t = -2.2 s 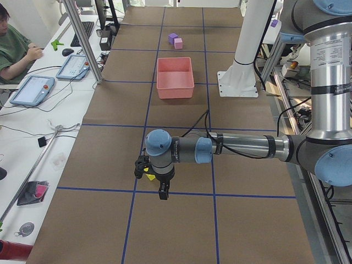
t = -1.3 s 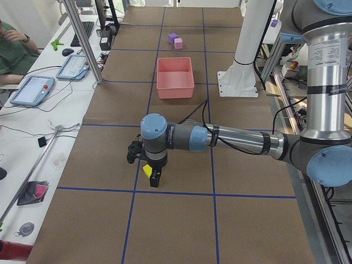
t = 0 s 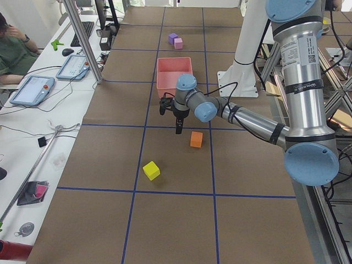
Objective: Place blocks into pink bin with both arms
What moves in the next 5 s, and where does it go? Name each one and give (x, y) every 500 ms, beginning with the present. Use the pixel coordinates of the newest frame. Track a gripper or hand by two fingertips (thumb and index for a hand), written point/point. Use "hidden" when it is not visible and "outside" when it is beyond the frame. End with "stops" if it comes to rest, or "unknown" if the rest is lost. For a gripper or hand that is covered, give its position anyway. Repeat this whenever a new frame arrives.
orange block: (196, 140) (196, 140) (196, 140) (197, 138) (198, 137) (198, 135) (190, 118) (186, 99) (183, 80) (181, 63) (183, 62)
human hand on the right: (8, 28)/(5, 31) (9, 27)/(6, 29) (9, 26)/(6, 27) (10, 26)/(7, 26) (10, 27)/(7, 26) (10, 27)/(8, 26) (11, 26)/(9, 22) stops
robot's left gripper: (177, 134)/(179, 120) (188, 136)/(189, 124) (192, 140)/(193, 128) (193, 143)/(195, 131) (195, 145)/(197, 134) (198, 140)/(199, 132) (192, 125)/(192, 116) (181, 90)/(180, 83) (180, 70)/(178, 64) (183, 65)/(181, 59) (186, 63)/(183, 58)
robot's right gripper: (178, 2)/outside (178, 2)/outside (178, 2)/outside (178, 2)/outside (178, 2)/outside (176, 2)/outside (175, 3)/outside (170, 14)/(170, 10) (172, 28)/(170, 23) (175, 31)/(171, 27) (176, 33)/(171, 28)

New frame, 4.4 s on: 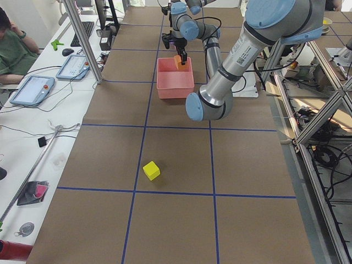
orange block: (181, 63) (182, 62) (184, 62) (185, 68) (186, 75) (186, 81) (185, 81) (185, 81) hidden hidden hidden
purple block: hidden hidden hidden hidden hidden hidden (172, 38) (166, 28) (164, 24) (165, 27) (169, 39)
human hand on the right: (12, 26)/(9, 22) (12, 26)/(9, 22) (12, 26)/(9, 22) (11, 25)/(9, 21) (11, 25)/(9, 20) (12, 24)/(10, 19) (17, 22)/(15, 18) (8, 26)/(5, 30) (7, 26)/(4, 28) stops
robot's left gripper: (183, 65)/(180, 59) (185, 63)/(183, 58) (187, 64)/(184, 58) (186, 64)/(183, 59) (184, 66)/(181, 60) (184, 66)/(180, 58) (181, 62)/(178, 53) (171, 72)/(173, 63) (152, 103)/(160, 92) (137, 130)/(149, 120) (137, 150)/(149, 138)
robot's right gripper: (175, 31)/(171, 27) (176, 32)/(171, 28) (176, 35)/(171, 31) (175, 37)/(170, 33) (175, 38)/(170, 34) (174, 39)/(170, 36) (173, 37)/(170, 35) (167, 26)/(164, 25) (164, 20)/(162, 18) (163, 26)/(162, 23) (168, 40)/(167, 37)

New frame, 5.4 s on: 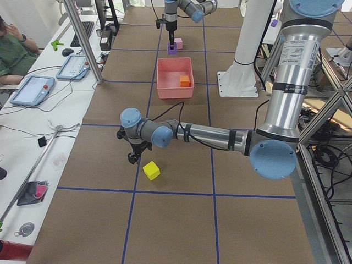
yellow block: (151, 170) (151, 170) (151, 170) (151, 170) (151, 170) (152, 171) (153, 171) (154, 172) (156, 164) (158, 153) (161, 142)
purple block: (172, 49) (173, 58) (173, 60) (174, 61) (174, 61) (174, 65) (173, 69) (172, 73) stops
robot's left gripper: (138, 162)/(150, 150) (140, 168)/(152, 155) (142, 170)/(153, 157) (141, 176)/(151, 162) (141, 175)/(151, 161) (141, 175)/(152, 161) (145, 173)/(155, 160) (148, 174)/(158, 161) (150, 174)/(159, 161) (151, 172)/(157, 164) (156, 152)/(161, 144)
robot's right gripper: (172, 49)/(171, 45) (172, 59)/(171, 55) (173, 61)/(173, 57) (174, 62)/(173, 58) (174, 62)/(173, 58) (174, 62)/(173, 56) (174, 62)/(173, 56) (174, 62)/(174, 56) (175, 62)/(174, 56) (174, 61)/(174, 55) (170, 48)/(169, 43)

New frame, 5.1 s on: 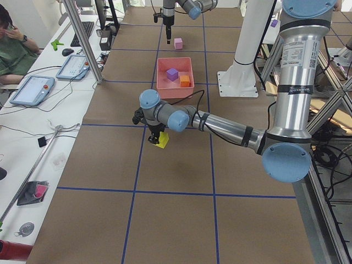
yellow block: (161, 140) (169, 108) (177, 77) (181, 63) (184, 62) (186, 61) (187, 67) (187, 74) stops
human hand on the left: outside outside outside outside outside outside outside outside (30, 51)/(35, 55) (28, 49)/(33, 54) (24, 47)/(28, 52)
human hand on the right: (9, 30)/(5, 32) (14, 33)/(11, 36) (19, 35)/(16, 40) (22, 34)/(20, 37) (24, 29)/(22, 29) (26, 25)/(24, 21) (28, 21)/(28, 15) (30, 17)/(31, 10) (27, 19)/(27, 12) (24, 27)/(25, 25) (21, 38)/(23, 42)
robot's left gripper: (157, 143)/(162, 135) (162, 97)/(163, 88) (176, 70)/(175, 62) (183, 67)/(183, 60) (185, 65)/(184, 58) (186, 64)/(185, 58) (187, 64)/(187, 58) (187, 64)/(186, 55) (186, 65)/(186, 55) (178, 67)/(179, 57) (162, 89)/(167, 78)
robot's right gripper: (168, 44)/(168, 39) (170, 36)/(167, 30) (173, 35)/(170, 29) (175, 37)/(172, 31) (178, 41)/(175, 36) (180, 44)/(178, 39) (180, 46)/(178, 40) (179, 45)/(177, 41) (176, 40)/(174, 37) (171, 36)/(170, 33) (173, 42)/(172, 39)

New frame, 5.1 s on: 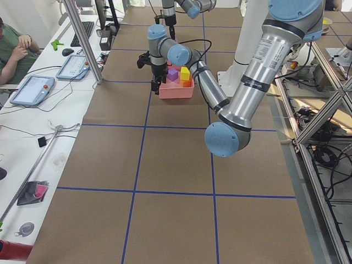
pink block: hidden hidden (173, 71) (174, 76) (175, 82) (176, 87) stops
human hand on the right: (20, 40)/(23, 46) (18, 40)/(21, 46) (16, 40)/(18, 46) (15, 41)/(16, 46) (14, 41)/(13, 46) (13, 41)/(11, 44) (12, 34)/(10, 35) (13, 25)/(11, 22) (12, 23)/(9, 19) (7, 27)/(4, 25) (8, 25)/(4, 22)
robot's left gripper: (157, 95)/(164, 84) (141, 121)/(152, 110) (135, 132)/(147, 120) (135, 134)/(147, 122) (138, 147)/(149, 133) (143, 160)/(153, 146) (143, 172)/(152, 155) (145, 191)/(155, 172) (146, 195)/(153, 176) stops
robot's right gripper: (174, 45)/(173, 42) (175, 60)/(174, 57) (173, 67)/(173, 62) (172, 63)/(172, 57) (168, 44)/(169, 39) (160, 29)/(161, 23) (162, 12)/(160, 7) (168, 2)/outside (173, 0)/outside stops

